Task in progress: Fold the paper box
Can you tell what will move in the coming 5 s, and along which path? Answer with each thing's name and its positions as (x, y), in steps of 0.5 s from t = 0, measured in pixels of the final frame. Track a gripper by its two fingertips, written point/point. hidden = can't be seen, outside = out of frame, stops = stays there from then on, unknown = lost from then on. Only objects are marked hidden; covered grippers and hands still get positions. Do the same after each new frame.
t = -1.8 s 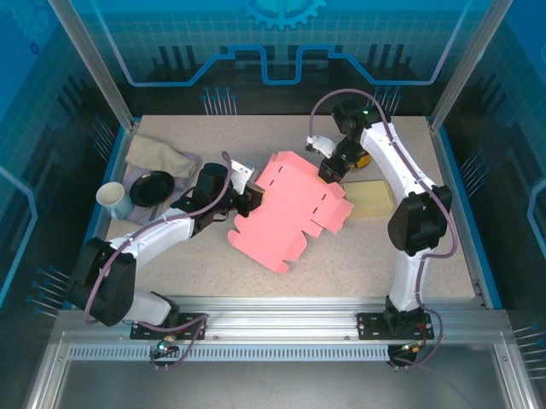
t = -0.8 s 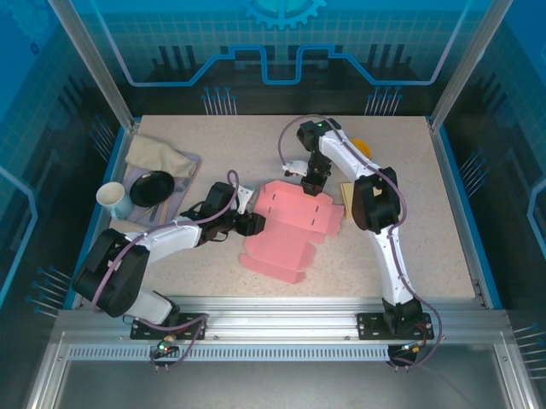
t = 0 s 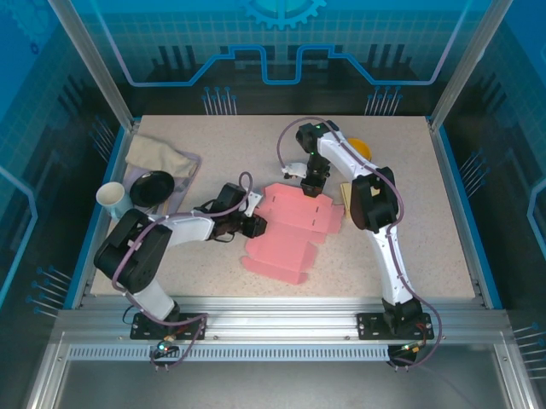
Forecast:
robot's left gripper: (259, 224)/(265, 227) (260, 221)/(261, 221) (259, 211)/(262, 212) (260, 219)/(272, 220) (244, 223)/(251, 223) (254, 232)/(260, 231) (266, 232)/(271, 232) (272, 232)/(276, 232) (274, 232)/(278, 231) (277, 229)/(281, 228) (273, 215)/(280, 214)

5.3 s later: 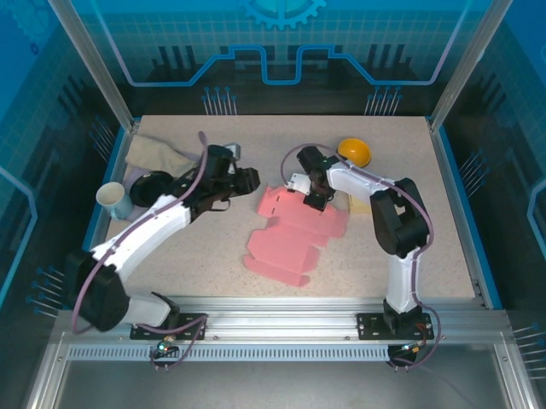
pink paper box: (293, 232) (293, 227) (289, 218) (286, 213) (283, 209) (283, 206) stops
robot's left gripper: (246, 181)/(257, 179) (230, 202)/(240, 202) (236, 216)/(245, 217) (233, 209)/(242, 210) (225, 206)/(235, 207) (232, 206)/(242, 208) (243, 204)/(253, 206) (250, 204)/(259, 207) (225, 191)/(235, 192) (231, 195)/(241, 196) (244, 197)/(253, 199)
robot's right gripper: (315, 201)/(315, 201) (303, 185)/(303, 185) (300, 186)/(300, 186) (288, 170)/(288, 170) (290, 181)/(290, 181) (291, 179)/(291, 179) (290, 175)/(290, 175) stops

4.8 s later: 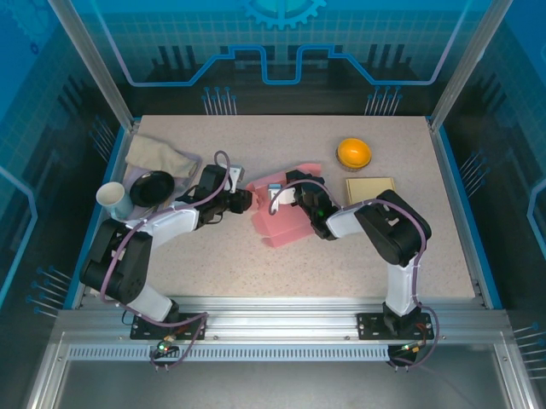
pink paper box: (285, 204) (285, 203) (284, 203) (284, 203) (286, 204) (291, 208) (296, 214) (295, 216) (293, 213) stops
robot's left gripper: (240, 196)/(249, 197) (248, 199)/(257, 201) (251, 203)/(262, 206) (228, 203)/(240, 204) (239, 200)/(251, 202) (251, 197)/(262, 200) (260, 204)/(272, 208) (258, 205)/(271, 210) (255, 201)/(268, 206) (255, 204)/(269, 209) (255, 212)/(269, 218)

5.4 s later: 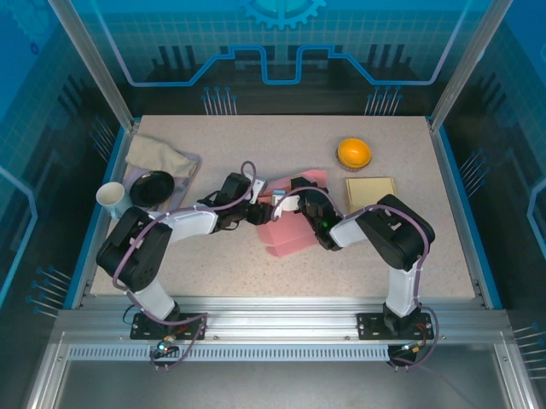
pink paper box: (292, 211) (290, 211) (286, 210) (277, 210) stops
robot's left gripper: (257, 206)/(270, 211) (256, 205)/(271, 210) (249, 198)/(261, 201) (246, 196)/(251, 197) (245, 196)/(250, 197) (249, 196)/(253, 197) (259, 195)/(264, 197) (253, 194)/(266, 199) (251, 196)/(264, 200) (257, 193)/(269, 197) (259, 192)/(266, 195)
robot's right gripper: (293, 179)/(293, 179) (294, 179)/(294, 179) (294, 179)/(294, 179) (293, 183)/(294, 178) (301, 165)/(307, 156) (294, 177)/(301, 170) (292, 187)/(298, 181) (293, 188)/(299, 182) (293, 189)/(299, 183) stops

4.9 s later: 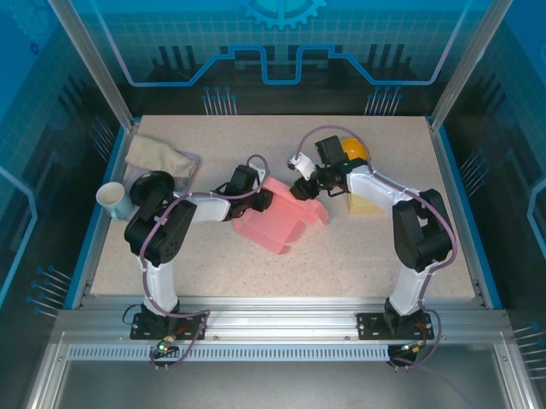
robot's left gripper: (257, 192)/(268, 196) (260, 188)/(264, 189) (254, 189)/(262, 190) (247, 190)/(263, 192) (237, 190)/(252, 191) (253, 183)/(265, 186) (261, 186)/(266, 187) (261, 191)/(262, 191) (241, 203)/(256, 206) (249, 194)/(263, 198) (249, 192)/(262, 197)

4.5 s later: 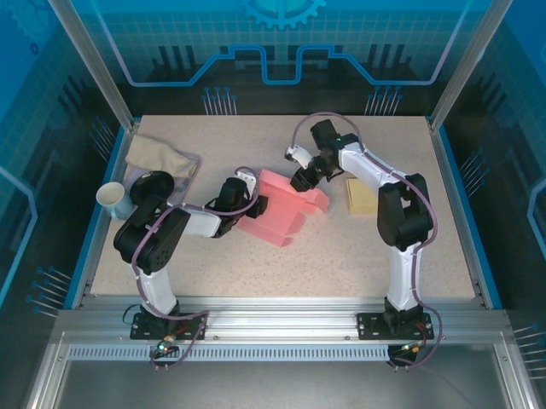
robot's left gripper: (249, 194)/(263, 198) (249, 192)/(262, 197) (251, 189)/(265, 194) (263, 195)/(265, 196) (264, 191)/(265, 191) (258, 195)/(260, 195) stops
robot's right gripper: (293, 187)/(296, 183) (293, 190)/(295, 186) (299, 192)/(300, 189) (299, 194)/(299, 192) (299, 177)/(302, 173) (318, 169)/(325, 165) (305, 190)/(314, 190) (298, 184)/(307, 186) (295, 184)/(303, 188) (315, 191)/(316, 191) (322, 207)/(322, 207)

